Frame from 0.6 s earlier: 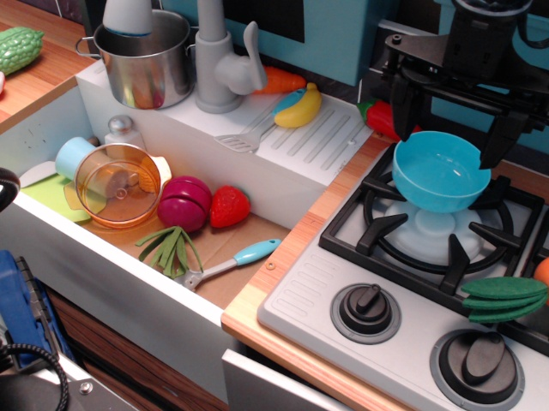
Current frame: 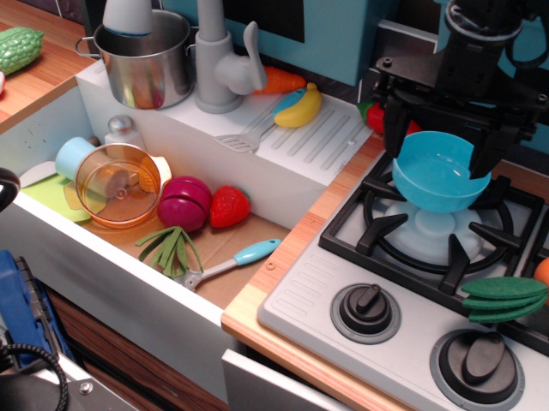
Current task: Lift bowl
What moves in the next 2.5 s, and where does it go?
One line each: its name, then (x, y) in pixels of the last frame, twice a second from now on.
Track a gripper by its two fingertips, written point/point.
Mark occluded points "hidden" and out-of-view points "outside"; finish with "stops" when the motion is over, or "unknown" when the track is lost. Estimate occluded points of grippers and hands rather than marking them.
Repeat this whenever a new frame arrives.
blue plastic bowl: (441, 171) (441, 171) (441, 169) (438, 161) (431, 156) (443, 158)
black robot gripper: (393, 157)/(474, 178) (374, 178)/(452, 191) (355, 186)/(427, 193) (361, 180)/(416, 179) (376, 173)/(400, 170) (383, 164)/(405, 159)

